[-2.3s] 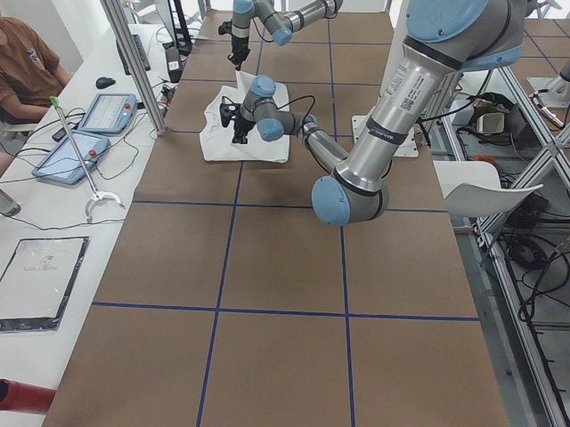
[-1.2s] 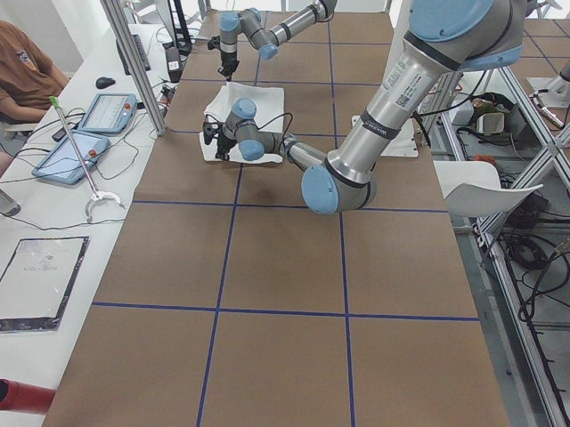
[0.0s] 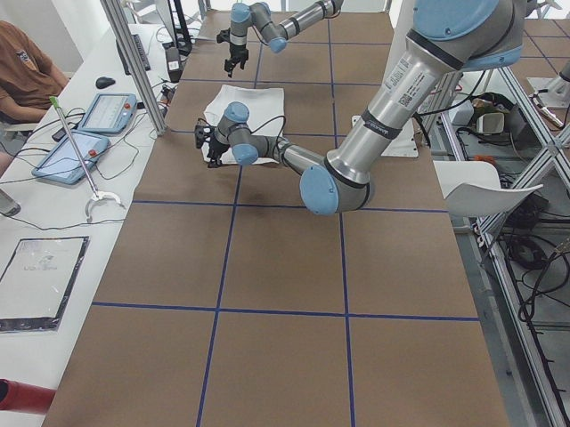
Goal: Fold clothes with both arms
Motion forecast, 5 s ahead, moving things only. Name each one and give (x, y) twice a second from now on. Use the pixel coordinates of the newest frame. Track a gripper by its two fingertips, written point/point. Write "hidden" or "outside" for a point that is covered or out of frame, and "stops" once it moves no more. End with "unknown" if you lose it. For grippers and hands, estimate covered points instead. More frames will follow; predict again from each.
white T-shirt: (245, 125) (245, 125) (245, 125) (245, 125) (246, 124) (255, 120) (276, 114) (298, 107) (306, 105) stops
robot's left gripper: (210, 167)/(209, 158) (210, 167)/(210, 158) (211, 168)/(210, 158) (211, 168)/(210, 159) (211, 168)/(210, 159) (212, 162)/(212, 152) (232, 149)/(231, 139) (265, 139)/(262, 128) (293, 142)/(288, 128) (313, 147)/(307, 134) (316, 148)/(310, 137)
robot's right gripper: (231, 77)/(242, 70) (261, 81)/(273, 76) (275, 89)/(288, 85) (279, 94)/(287, 91) (282, 93)/(283, 92) (291, 86)/(292, 86) (326, 83)/(327, 83) (354, 85)/(354, 85) (363, 85)/(367, 80) (350, 81)/(362, 72) (345, 80)/(357, 71)

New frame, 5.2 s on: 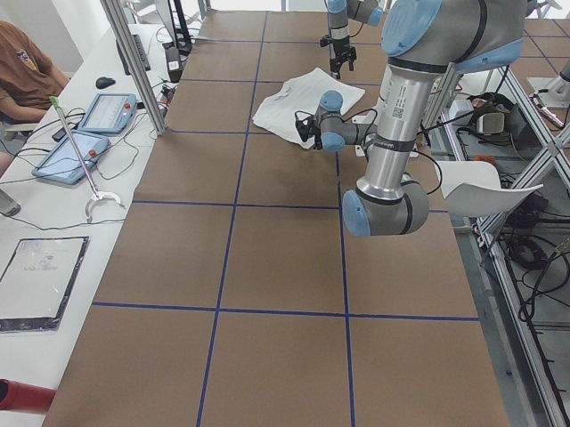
white T-shirt: (306, 107) (306, 107) (306, 107) (306, 107) (306, 107) (306, 107) (306, 107) (306, 107) (300, 112) (293, 117) (286, 122)
robot's left gripper: (315, 148)/(310, 137) (313, 145)/(309, 135) (305, 140)/(305, 140) (288, 141)/(288, 141) (293, 143)/(290, 135) (304, 148)/(300, 137) (308, 150)/(304, 139) (311, 150)/(308, 141) (310, 144)/(310, 144) (297, 147)/(297, 147) (254, 156)/(254, 156)
robot's right gripper: (340, 79)/(352, 71) (330, 80)/(343, 73) (330, 81)/(342, 74) (329, 81)/(341, 74) (314, 80)/(327, 75) (288, 76)/(301, 72) (278, 74)/(291, 71) (278, 73)/(290, 70) (278, 72)/(291, 68) stops

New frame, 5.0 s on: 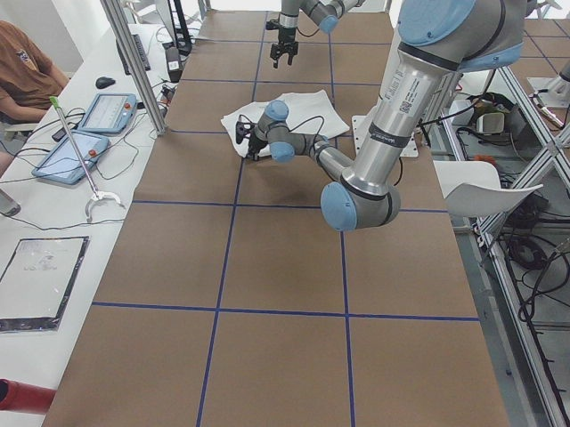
white T-shirt: (285, 123) (274, 129) (263, 135) (261, 136) (261, 136) (261, 136) (261, 136) (262, 136) (265, 135) (268, 133) (270, 133)
robot's left gripper: (249, 157)/(249, 157) (210, 162)/(210, 162) (205, 159)/(206, 152) (215, 157)/(216, 141) (219, 159)/(220, 143) (219, 160)/(221, 145) (220, 162)/(221, 146) (220, 160)/(221, 145) (226, 154)/(226, 139) (264, 149)/(261, 134) (307, 157)/(302, 142)
robot's right gripper: (276, 69)/(289, 66) (275, 68)/(288, 65) (281, 78)/(293, 75) (297, 97)/(308, 93) (307, 109)/(318, 103) (312, 114)/(322, 108) (312, 117)/(321, 111) (315, 115)/(316, 115) (315, 111)/(316, 111) (323, 109)/(323, 109) (326, 108)/(326, 108)

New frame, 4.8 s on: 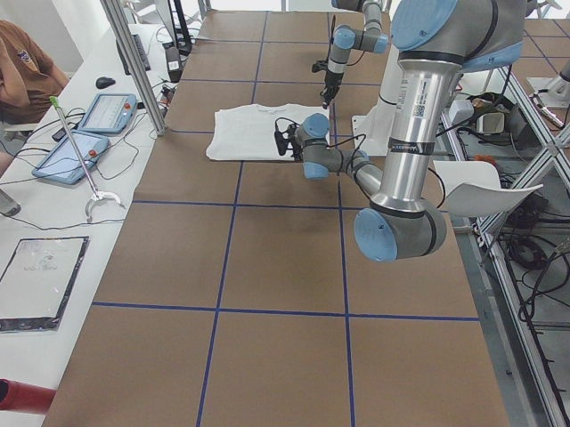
white T-shirt: (270, 133) (271, 133) (271, 133) (271, 133) (271, 133) (271, 132) (277, 130) (283, 127) (284, 126) (278, 127) (272, 128)
robot's left gripper: (293, 155)/(289, 140) (316, 158)/(311, 145) (323, 159)/(318, 147) (326, 160)/(322, 149) (329, 159)/(325, 150) (328, 153)/(328, 153) (330, 143)/(329, 143) (342, 123)/(341, 122) (329, 111)/(329, 110) (288, 122)/(288, 121) (262, 132)/(262, 131)
robot's right gripper: (325, 109)/(326, 108) (326, 108)/(326, 107) (326, 107)/(326, 107) (326, 106)/(327, 106) (326, 106)/(327, 106) (326, 106)/(327, 105) (329, 104)/(330, 103) (342, 91)/(343, 90) (323, 82)/(323, 82) (289, 86)/(290, 86) (268, 92)/(268, 92)

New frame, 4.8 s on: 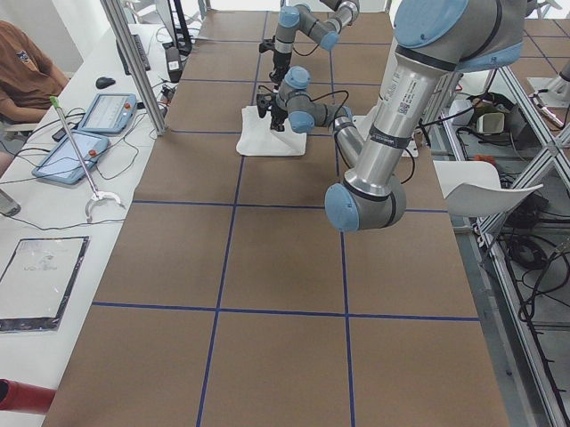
robot's left gripper: (272, 128)/(272, 127) (256, 134)/(256, 134) (242, 148)/(242, 140) (232, 166)/(236, 147) (229, 192)/(239, 173) (224, 224)/(238, 203) (223, 238)/(236, 214) (223, 245)/(237, 222) (218, 266)/(234, 242) (216, 280)/(234, 255) (224, 288)/(240, 262)
robot's right gripper: (277, 89)/(278, 89) (259, 97)/(260, 96) (246, 93)/(251, 90) (238, 67)/(245, 59) (248, 47)/(250, 39) (260, 29)/(260, 22) (265, 26)/(265, 20) (265, 26)/(266, 20) (267, 21)/(268, 14) (271, 21)/(272, 14) (273, 16)/(273, 9)

